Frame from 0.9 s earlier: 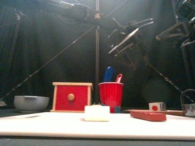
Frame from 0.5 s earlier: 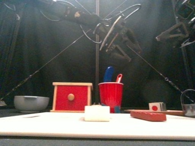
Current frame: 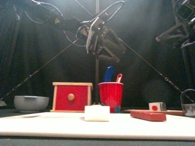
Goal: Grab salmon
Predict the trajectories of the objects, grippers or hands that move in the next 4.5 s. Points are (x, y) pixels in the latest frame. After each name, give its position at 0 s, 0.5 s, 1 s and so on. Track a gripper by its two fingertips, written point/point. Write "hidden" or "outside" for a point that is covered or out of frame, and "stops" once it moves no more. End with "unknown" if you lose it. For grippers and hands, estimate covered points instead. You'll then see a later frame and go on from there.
robot's left gripper: (116, 56)/(121, 47) (109, 48)/(111, 38) (104, 51)/(105, 42) (102, 52)/(103, 42) (100, 55)/(100, 45) (95, 56)/(95, 46) (93, 58)/(93, 48) (92, 60)/(92, 51) (91, 62)/(90, 53) (89, 64)/(89, 55)
robot's right gripper: (160, 37)/(160, 37) (159, 38)/(159, 39) (153, 50)/(152, 51) (151, 41)/(147, 57) (148, 41)/(148, 64) (139, 53)/(147, 77) (136, 71)/(148, 90) (130, 79)/(146, 94) (128, 86)/(150, 99) (125, 97)/(150, 106)

